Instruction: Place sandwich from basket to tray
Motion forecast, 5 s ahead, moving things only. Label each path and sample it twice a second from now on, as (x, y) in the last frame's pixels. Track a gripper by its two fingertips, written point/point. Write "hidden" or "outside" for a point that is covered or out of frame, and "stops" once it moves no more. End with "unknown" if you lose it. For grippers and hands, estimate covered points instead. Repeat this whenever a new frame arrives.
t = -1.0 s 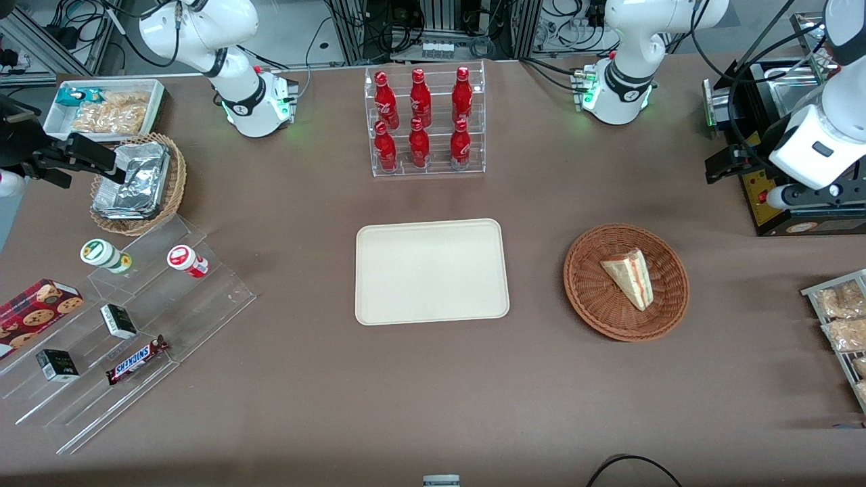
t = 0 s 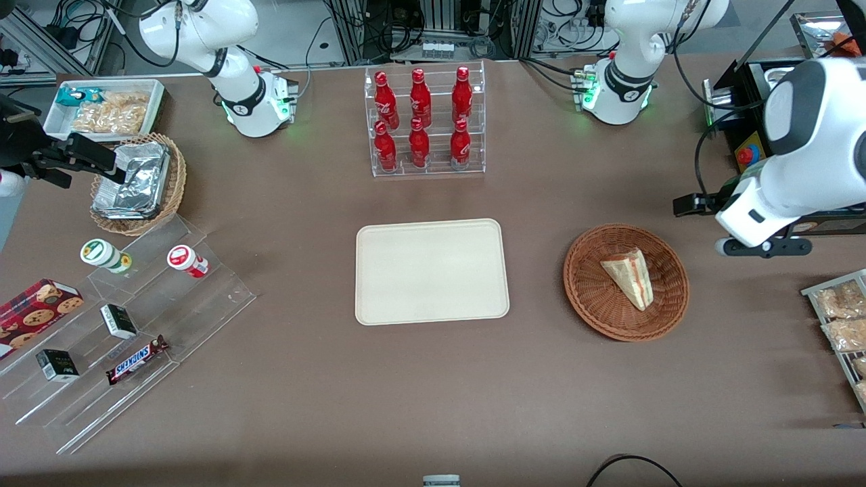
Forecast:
triangular sandwich: (629, 277) (629, 277) (629, 278) (630, 279) (630, 280) (630, 279) (615, 266) (555, 261) (491, 269) (450, 274) (437, 273)
gripper: (679, 212)/(727, 211) (659, 234)/(702, 233) (640, 257)/(677, 245) (633, 269)/(661, 247) (619, 277)/(643, 253) (620, 269)/(632, 261) (623, 251)/(628, 249) (551, 236)/(557, 235) (485, 248)/(491, 247) (445, 256)/(451, 255) (436, 255)/(441, 254)

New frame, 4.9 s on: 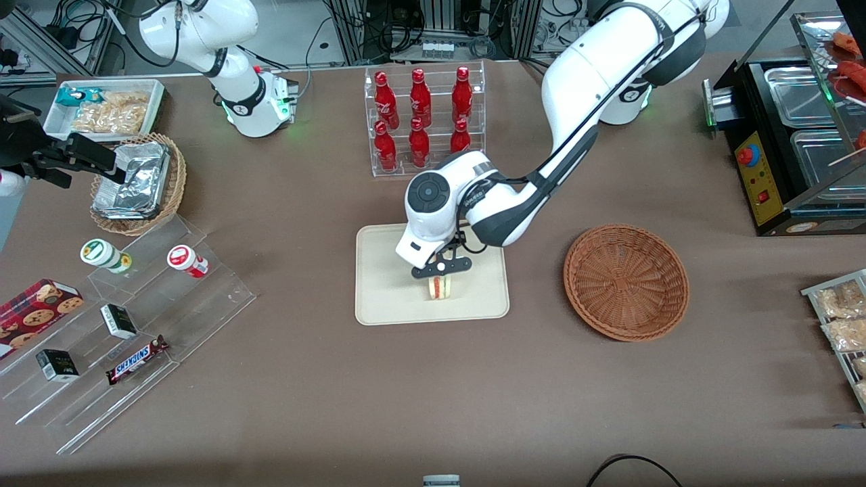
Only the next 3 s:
gripper: (436, 255)/(441, 254) (430, 259)/(437, 257) (412, 262)/(442, 256) (442, 255)/(482, 244) (537, 271)/(577, 253) (581, 259)/(624, 244) (647, 205)/(697, 199)

